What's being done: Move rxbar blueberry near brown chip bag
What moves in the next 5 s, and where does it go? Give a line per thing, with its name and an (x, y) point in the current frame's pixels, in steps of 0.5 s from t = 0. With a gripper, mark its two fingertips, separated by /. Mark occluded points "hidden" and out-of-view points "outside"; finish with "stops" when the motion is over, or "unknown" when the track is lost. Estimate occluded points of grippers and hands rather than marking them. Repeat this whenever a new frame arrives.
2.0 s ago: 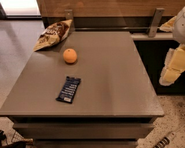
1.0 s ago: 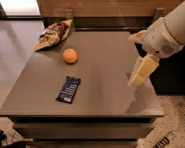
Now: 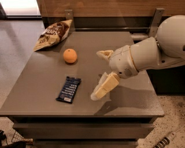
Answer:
dark blue rxbar blueberry: (69, 90) (69, 90) (69, 90) (69, 90) (69, 90) (69, 90) (69, 90) (67, 91) (65, 92) stops
white robot gripper with tan fingers: (93, 97)/(97, 53) (85, 101)/(91, 56) (76, 103)/(85, 60) (70, 104)/(80, 62) (65, 106)/(76, 64) (64, 109)/(75, 69) (62, 110)/(73, 74) (62, 107)/(70, 76) (61, 103)/(67, 79) (60, 101)/(66, 80) (60, 101)/(66, 80)

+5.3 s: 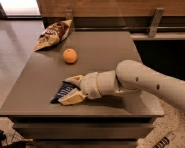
dark blue rxbar blueberry: (64, 93) (64, 81) (64, 58) (68, 36) (71, 23) (74, 15) (82, 27) (80, 30) (78, 34) (76, 38) (75, 39)
white robot gripper with tan fingers: (60, 101)/(66, 80) (60, 88)/(66, 68) (59, 65)/(65, 45) (64, 42)/(70, 23) (67, 28)/(74, 13) (71, 20)/(77, 7) (78, 30)/(84, 21) (76, 33)/(83, 25) (74, 37)/(81, 29) (72, 40)/(78, 33) (71, 41)/(77, 34)

